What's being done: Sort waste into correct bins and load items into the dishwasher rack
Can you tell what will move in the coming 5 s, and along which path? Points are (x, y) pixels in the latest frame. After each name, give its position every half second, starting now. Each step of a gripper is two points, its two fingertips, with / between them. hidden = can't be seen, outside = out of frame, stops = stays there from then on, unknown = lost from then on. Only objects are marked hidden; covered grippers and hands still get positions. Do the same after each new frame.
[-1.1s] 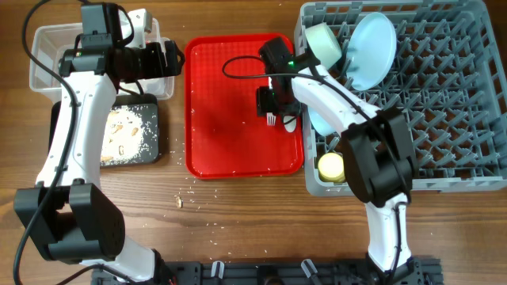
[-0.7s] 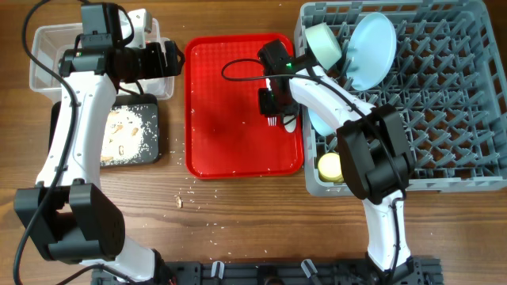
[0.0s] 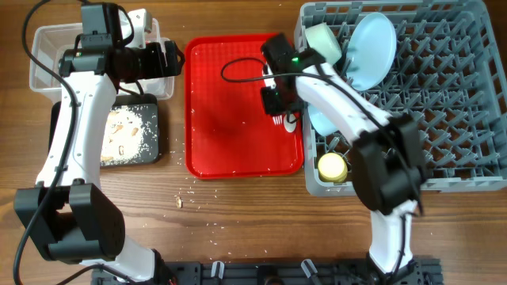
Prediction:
white plastic fork: (272, 96) (313, 96) (366, 141) (360, 150) (360, 150) hidden hidden hidden (360, 150) (360, 150) hidden
white plastic spoon: (288, 105) (288, 105) (288, 105) (288, 105) (288, 106) (285, 110) (281, 119) stops
robot's right gripper: (274, 106)/(281, 105) (331, 105)/(341, 105) (360, 144)/(382, 149) (307, 80)/(331, 80) (269, 108)/(289, 102) (278, 115)/(296, 110) (281, 123)/(288, 121) (281, 119)/(283, 118) (275, 107)/(288, 102) (277, 126)/(295, 120) (277, 132)/(295, 127)

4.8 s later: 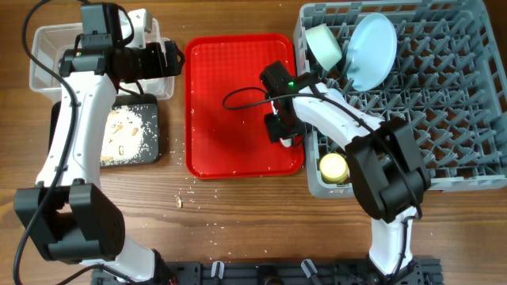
white plastic spoon: (280, 122) (280, 122) (280, 116) (361, 104) (377, 120) (381, 132) stops
robot's left gripper: (147, 63)/(183, 59) (147, 63)/(183, 59) (147, 63)/(183, 59) (147, 63)/(183, 59) (147, 63)/(183, 59) (147, 63)/(183, 59) (147, 63)/(183, 59) (147, 63)/(183, 59) (147, 63)/(183, 59) (146, 60)/(182, 57) (125, 120)/(168, 121)
robot's right gripper: (277, 133)/(295, 127) (281, 132)/(292, 129) (283, 127)/(294, 124) (352, 111)/(367, 111) (367, 130)/(396, 137) (347, 102)/(395, 111) (367, 81)/(419, 78) (366, 145)/(412, 141) (364, 148)/(408, 143) stops

